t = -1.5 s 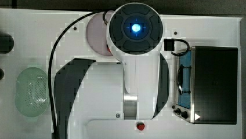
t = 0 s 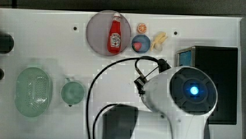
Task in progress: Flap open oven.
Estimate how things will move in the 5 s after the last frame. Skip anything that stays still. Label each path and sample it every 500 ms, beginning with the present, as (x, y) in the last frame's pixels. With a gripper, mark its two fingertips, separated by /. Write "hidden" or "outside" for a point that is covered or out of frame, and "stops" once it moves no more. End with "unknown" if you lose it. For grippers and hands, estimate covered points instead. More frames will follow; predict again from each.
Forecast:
blue oven door with black handle: (184, 79) (184, 79) (184, 79) (184, 79) (184, 79) (184, 79) (183, 79) (174, 79) (166, 79) (163, 78) (163, 78)
robot gripper: (154, 79)/(165, 96) (174, 75)/(178, 92) (178, 75)/(184, 89) (182, 74)/(190, 87) (183, 76)/(185, 84) (184, 77)/(179, 81) (183, 78)/(173, 79) (170, 78)/(164, 78) (158, 78)/(156, 78) (153, 78)/(151, 79) (150, 78)/(146, 80)

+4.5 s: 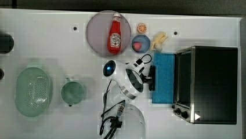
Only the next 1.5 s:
robot gripper: (153, 78)/(151, 79) (150, 78)/(147, 80) (145, 72)/(135, 74) (149, 64)/(131, 64)

